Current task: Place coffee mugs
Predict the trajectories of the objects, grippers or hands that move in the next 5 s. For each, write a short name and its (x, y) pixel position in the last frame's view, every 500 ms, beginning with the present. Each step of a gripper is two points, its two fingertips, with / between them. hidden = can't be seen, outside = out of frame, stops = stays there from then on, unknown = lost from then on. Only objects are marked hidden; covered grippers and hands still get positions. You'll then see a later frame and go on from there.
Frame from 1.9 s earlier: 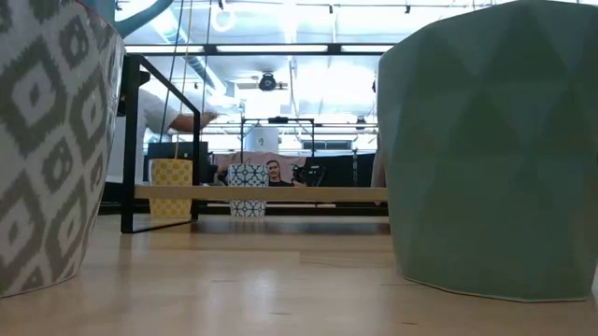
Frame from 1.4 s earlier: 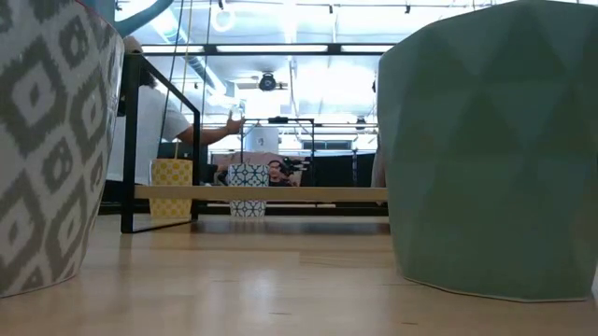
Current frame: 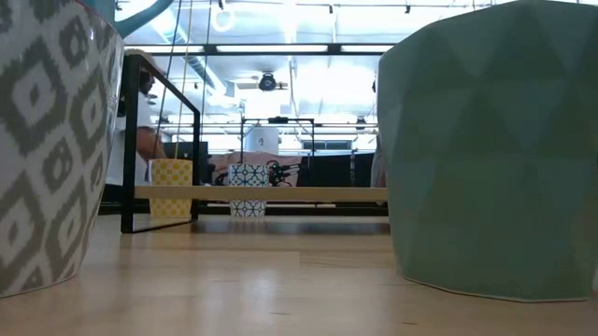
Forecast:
plain yellow mug: hidden hidden hidden (444, 0) (424, 39) (390, 103) hidden hidden hidden hidden hidden
right gripper: outside outside outside outside outside (397, 82)/(405, 85) (401, 118)/(409, 121) (404, 142)/(413, 144) (405, 148)/(414, 150) stops

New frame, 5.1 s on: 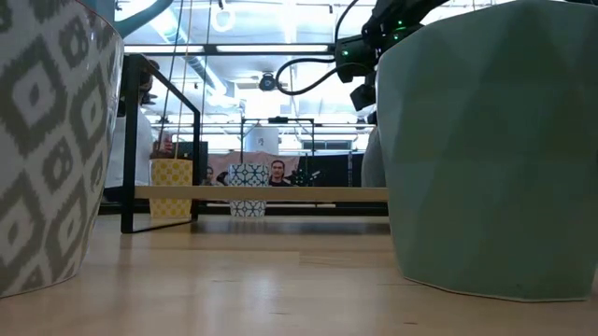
white mug with blue lattice pattern: (249, 190) (249, 190) (249, 190) (249, 190) (249, 190) (249, 190) (250, 190) (251, 190) (255, 188) (258, 186) (264, 175)
right gripper: (403, 149)/(418, 151) (394, 142)/(414, 144) (369, 116)/(386, 114) (323, 80)/(333, 78) (284, 94)/(295, 100) (267, 137)/(280, 142) (261, 159)/(275, 164) (258, 169)/(273, 175) (265, 169)/(276, 174) (272, 168)/(280, 172) (281, 158)/(286, 161)

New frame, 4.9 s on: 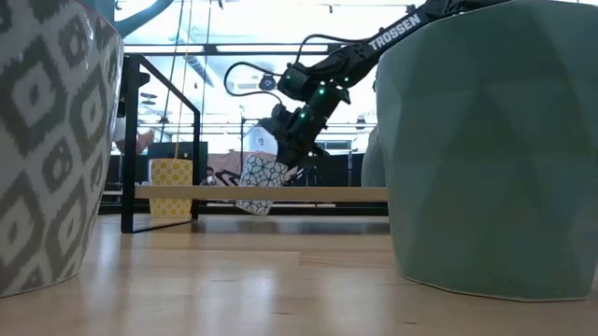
white mug with blue lattice pattern: (261, 185) (276, 135) (314, 73) (386, 39) (431, 44) hidden hidden hidden hidden hidden hidden
right gripper: (278, 168)/(283, 171) (294, 119)/(300, 122) (333, 46)/(339, 49) (399, 8)/(407, 10) (440, 9)/(450, 10) (437, 95)/(447, 97) (436, 122)/(446, 124) (436, 128)/(446, 130) (436, 130)/(445, 132) (434, 131)/(443, 133) (430, 130)/(443, 132)

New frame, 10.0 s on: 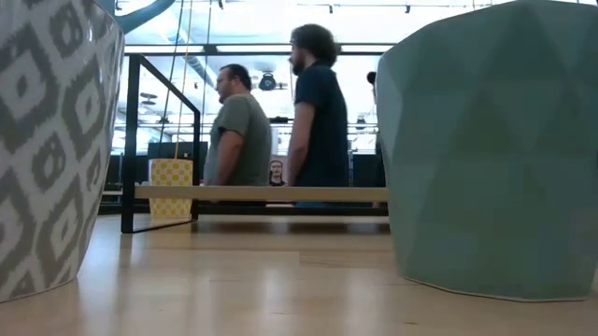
light blue mug: (85, 9) (85, 9) (85, 9) (85, 9) (85, 9) (85, 9) hidden hidden hidden (261, 36) (266, 106)
white mug with gray diamond pattern: (30, 143) (30, 143) (30, 143) (30, 143) (30, 143) (30, 143) (7, 141) (2, 140) stops

